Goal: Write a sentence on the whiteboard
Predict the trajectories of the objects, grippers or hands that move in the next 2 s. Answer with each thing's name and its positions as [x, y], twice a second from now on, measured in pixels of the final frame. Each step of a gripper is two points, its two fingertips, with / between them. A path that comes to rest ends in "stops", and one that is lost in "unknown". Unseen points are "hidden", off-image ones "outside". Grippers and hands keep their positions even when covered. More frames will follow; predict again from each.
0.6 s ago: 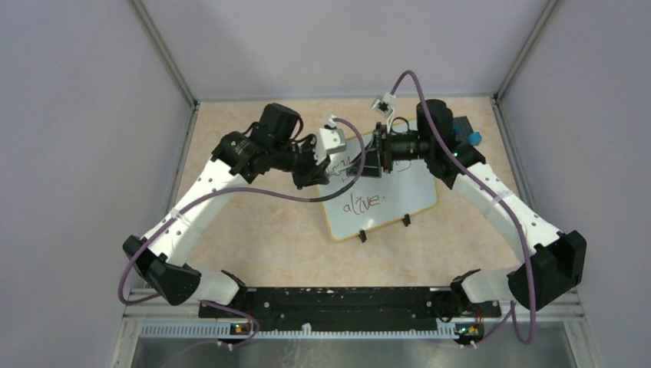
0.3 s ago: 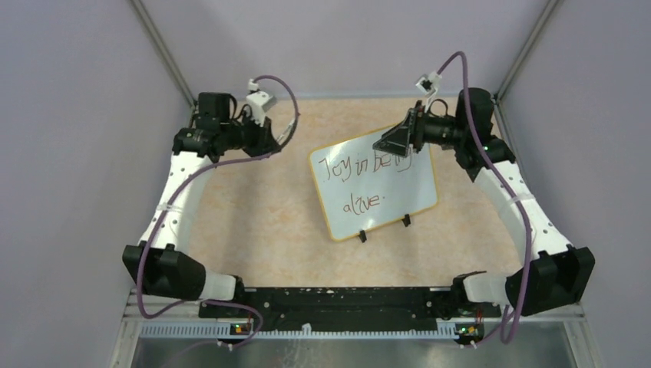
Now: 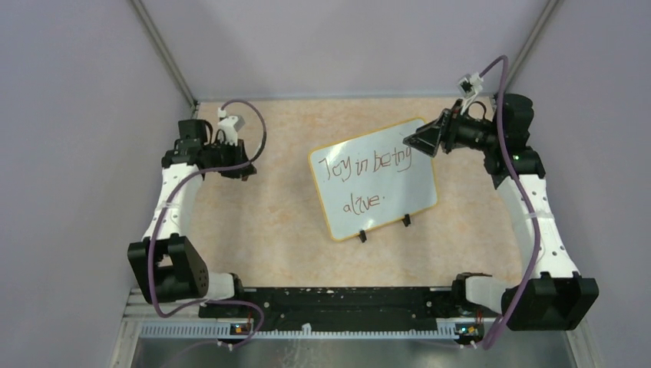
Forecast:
white marker with red cap: [245, 169] [258, 196] [267, 200] stops
robot's left gripper: [253, 169]/[255, 170] [258, 204]/[261, 204] [260, 206]/[268, 207] [250, 191]/[272, 197] [228, 115]/[253, 122]
robot's right gripper: [404, 139]/[415, 131] [414, 155]/[427, 148] [414, 157]/[428, 149] [418, 159]/[435, 149] [460, 132]/[481, 125]

